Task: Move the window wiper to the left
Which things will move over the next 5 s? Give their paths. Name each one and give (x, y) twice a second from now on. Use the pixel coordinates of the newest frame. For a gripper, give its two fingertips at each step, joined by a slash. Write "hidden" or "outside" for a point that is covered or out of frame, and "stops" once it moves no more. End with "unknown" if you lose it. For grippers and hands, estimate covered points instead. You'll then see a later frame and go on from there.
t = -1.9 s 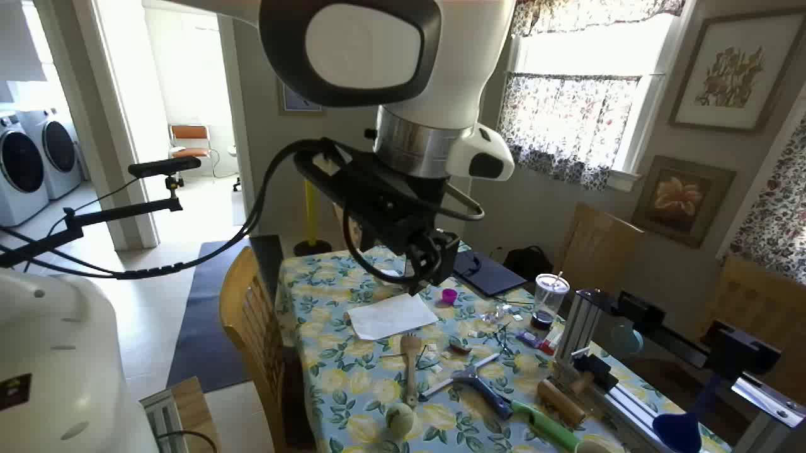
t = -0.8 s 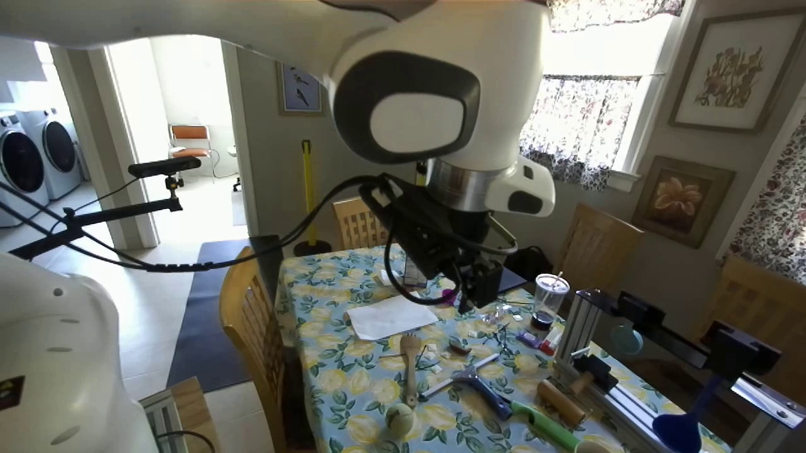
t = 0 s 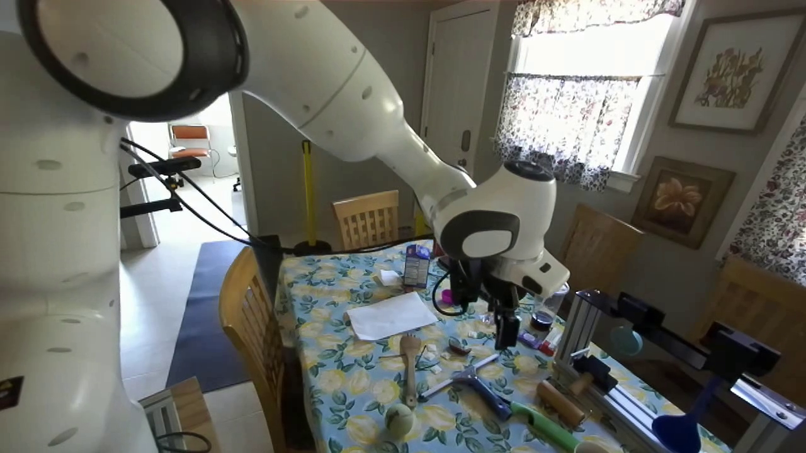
gripper: (502, 347)/(494, 312) (493, 370)/(501, 339) (491, 372)/(501, 343) (483, 389)/(497, 363) (486, 403)/(504, 381) (487, 406)/(506, 387) (488, 405)/(506, 385) (486, 408)/(503, 390) (488, 408)/(498, 396) (489, 402)/(496, 395) (493, 396)/(501, 390)

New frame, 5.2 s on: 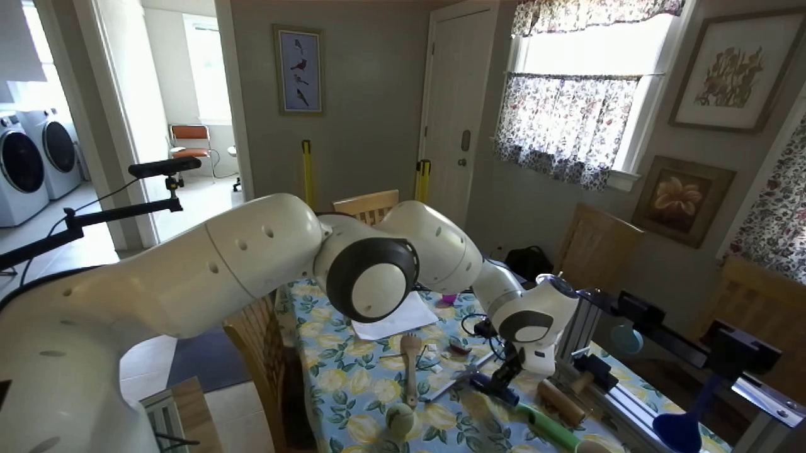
gripper: (496, 393)/(504, 386) (492, 388)/(500, 382) (482, 380)/(490, 375) (492, 392)/(505, 379) (499, 391)/(512, 372) (504, 377)/(518, 357) (497, 370)/(512, 352) (490, 385)/(506, 368) (490, 400)/(506, 382) (487, 406)/(504, 388) (489, 407)/(506, 388)

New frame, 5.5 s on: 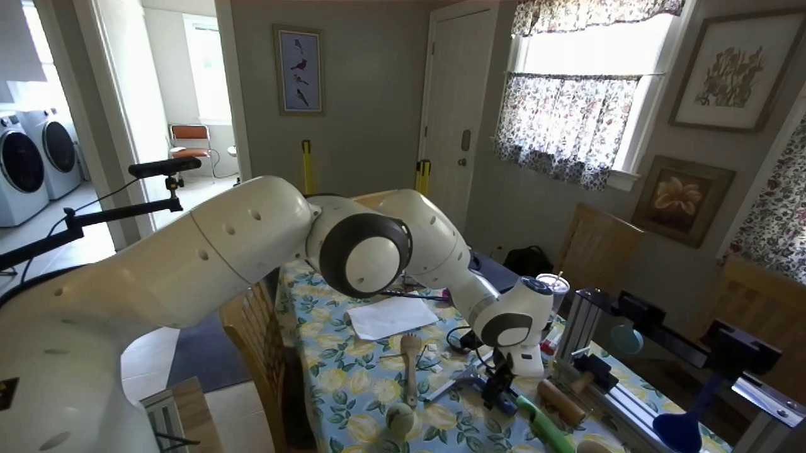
blue-handled window wiper: (475, 383) (475, 383) (475, 383) (475, 383) (475, 384) (464, 374) (454, 365) (443, 358) (432, 350) (419, 342) (408, 337)
wooden fork: (411, 367) (411, 367) (411, 367) (411, 367) (411, 367) (410, 367) (407, 366) (401, 366) (392, 364) (381, 361) (372, 357)
small brown object: (460, 346) (460, 346) (460, 346) (460, 346) (460, 346) (458, 346) (451, 342) (444, 337) (430, 331) (413, 328) (400, 327)
gripper: (488, 407)/(505, 388) (486, 409)/(502, 390) (490, 408)/(503, 393) (492, 410)/(503, 396) (495, 407)/(502, 398) (486, 398)/(493, 390) (477, 387)/(484, 379) (468, 379)/(473, 371) (456, 369)/(461, 362) (445, 359)/(449, 352) (435, 351)/(438, 344)

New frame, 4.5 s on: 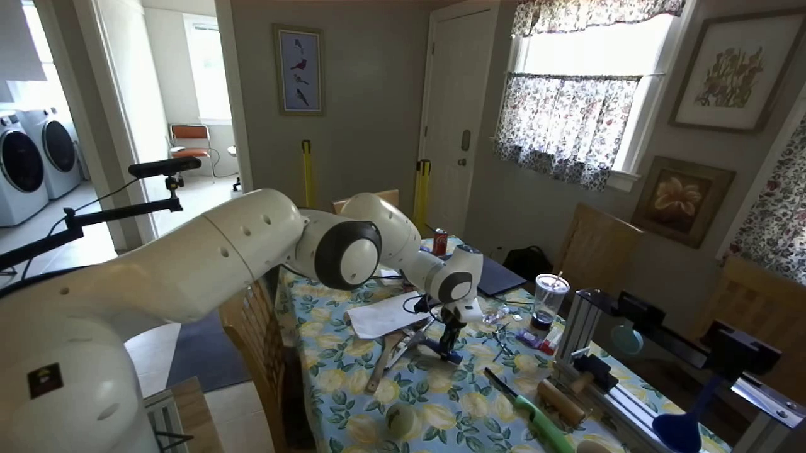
blue-handled window wiper: (419, 342) (409, 337) (400, 333) (401, 333) (420, 346) (444, 353) (455, 355) (454, 359) (451, 367) (448, 374) (448, 374)
wooden fork: (382, 361) (373, 358) (364, 353) stops
small brown object: (414, 328) (401, 327) (390, 327) stops
gripper: (445, 359)/(450, 352) (435, 352)/(439, 345) (425, 345)/(428, 338) (423, 344)/(426, 338) (442, 358)/(446, 351) (469, 367)/(473, 360) (480, 361)/(486, 354) (475, 368)/(481, 361) (471, 381)/(479, 376) (468, 393)/(478, 387) (475, 370)/(491, 356)

